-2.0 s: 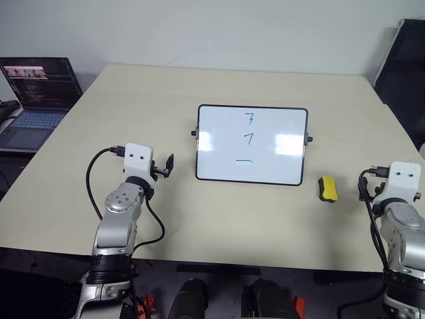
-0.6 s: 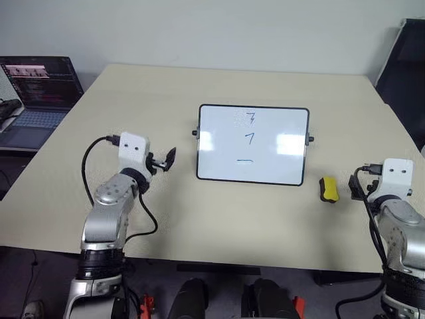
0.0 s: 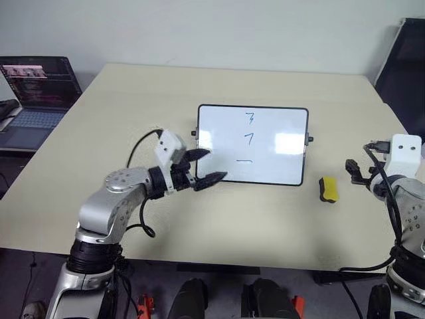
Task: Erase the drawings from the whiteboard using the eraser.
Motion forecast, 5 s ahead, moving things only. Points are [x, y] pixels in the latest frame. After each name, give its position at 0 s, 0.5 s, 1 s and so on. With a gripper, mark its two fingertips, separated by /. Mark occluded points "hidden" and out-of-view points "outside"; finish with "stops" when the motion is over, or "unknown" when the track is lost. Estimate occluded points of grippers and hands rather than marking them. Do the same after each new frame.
yellow and black eraser: [328, 189] [328, 189] [328, 189] [328, 189] [329, 189] [332, 189] [335, 189] [334, 155] [301, 114] [278, 104] [264, 110]
left gripper: [227, 173]/[211, 152] [226, 206]/[221, 175] [233, 203]/[229, 171] [234, 202]/[229, 170] [234, 200]/[228, 168] [233, 196]/[227, 164] [232, 192]/[225, 160] [230, 164]/[212, 142] [221, 156]/[197, 140] [224, 156]/[201, 141] [226, 150]/[201, 136]
right gripper: [347, 163]/[379, 164] [327, 166]/[357, 167] [321, 178]/[350, 178] [318, 184]/[347, 183] [319, 185]/[344, 184] [323, 186]/[343, 185] [327, 187]/[343, 186] [325, 153]/[342, 150] [293, 114]/[309, 109] [271, 106]/[286, 99] [257, 112]/[271, 104]

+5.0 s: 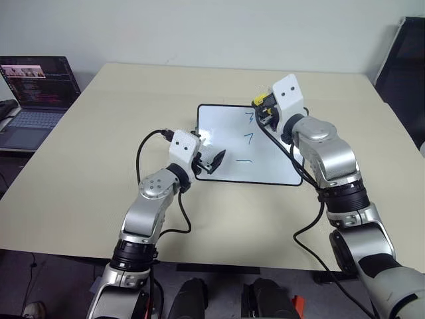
yellow and black eraser: [264, 110] [262, 107] [262, 108] [262, 112] [258, 115] [253, 118] [252, 129] [262, 118] [252, 115] [251, 115] [264, 113]
right gripper: [257, 112]/[271, 104] [256, 110]/[270, 101] [256, 110]/[270, 102] [256, 114]/[270, 106] [252, 117]/[265, 109] [248, 120]/[260, 112] [246, 132]/[259, 123] [256, 120]/[270, 112] [246, 118]/[259, 109] [245, 117]/[258, 109] [258, 116]/[271, 107]

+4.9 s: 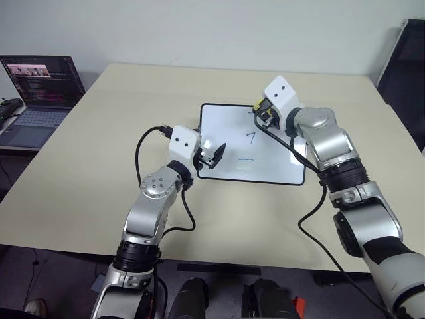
yellow and black eraser: [265, 113] [261, 114] [256, 116] [249, 117] [244, 117] [255, 117] [261, 115] [252, 113] [242, 114] [259, 116] [266, 120]
left gripper: [226, 143]/[200, 129] [223, 144]/[197, 131] [221, 145]/[194, 132] [218, 144]/[191, 132] [218, 144]/[191, 132] [224, 144]/[198, 131] stops
right gripper: [259, 116]/[272, 107] [254, 117]/[268, 108] [250, 118]/[263, 110] [243, 120]/[256, 111] [238, 120]/[251, 111] [249, 120]/[263, 111] [255, 118]/[268, 109] [246, 115]/[259, 107] [236, 117]/[249, 108] [252, 118]/[266, 110] [260, 122]/[273, 114]

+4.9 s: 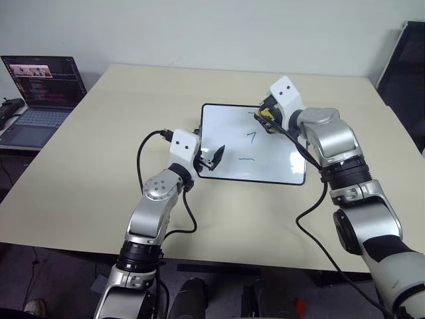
yellow and black eraser: [267, 120] [264, 123] [258, 121] [252, 120] [253, 122] [255, 122] [253, 129] [261, 130] [284, 130] [294, 135] [293, 139]
left gripper: [224, 145]/[199, 132] [225, 145]/[199, 132] [225, 145]/[198, 132] [224, 146]/[198, 133] [224, 146]/[198, 133] [225, 146]/[199, 133] [225, 145]/[199, 133] [225, 148]/[199, 135] [224, 162]/[198, 148] [221, 169]/[195, 154] [219, 169]/[193, 155]
right gripper: [260, 122]/[274, 114] [258, 124]/[271, 116] [251, 122]/[265, 114] [245, 121]/[258, 113] [246, 122]/[260, 114] [248, 122]/[261, 114] [246, 129]/[259, 121] [254, 131]/[267, 123] [277, 132]/[291, 124] [288, 138]/[301, 129] [287, 142]/[300, 133]

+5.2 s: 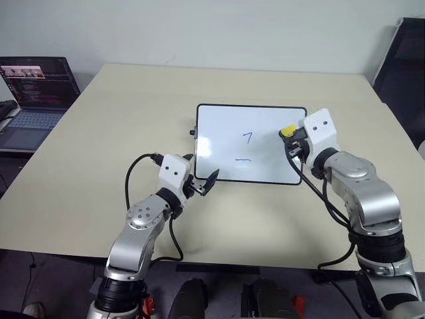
yellow and black eraser: [292, 139] [270, 130] [255, 125] [257, 127] [260, 130] [262, 133] [270, 146] [279, 159] [250, 141] [247, 150] [242, 163]
left gripper: [219, 169]/[193, 155] [221, 166]/[195, 152] [222, 164]/[196, 149] [222, 163]/[196, 148] [223, 162]/[197, 147] [223, 161]/[198, 147] [224, 162]/[199, 148] [226, 164]/[200, 149] [227, 165]/[202, 150] [224, 166]/[198, 151] [222, 162]/[195, 148]
right gripper: [286, 142]/[299, 134] [264, 133]/[277, 124] [249, 128]/[262, 119] [252, 130]/[264, 121] [254, 133]/[267, 124] [256, 135]/[269, 127] [264, 148]/[278, 140] [271, 160]/[286, 154] [244, 144]/[257, 135] [241, 153]/[254, 144] [237, 166]/[249, 157]

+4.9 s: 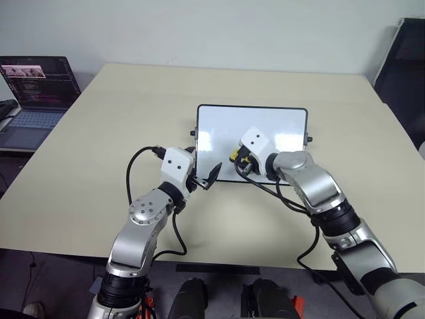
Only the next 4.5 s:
yellow and black eraser: [242, 162] [243, 168] [255, 166] [269, 167] [255, 160] [248, 158] [269, 167] [256, 163] [247, 162] [264, 166]
left gripper: [222, 162]/[195, 148] [222, 163]/[196, 148] [227, 161]/[201, 146] stops
right gripper: [236, 165]/[249, 156] [238, 170]/[250, 162] [249, 169]/[262, 160] [264, 171]/[276, 161] [249, 163]/[262, 154] [242, 161]/[255, 152] [264, 170]/[276, 161] [251, 167]/[264, 158] [241, 165]/[254, 156] [259, 170]/[271, 160]

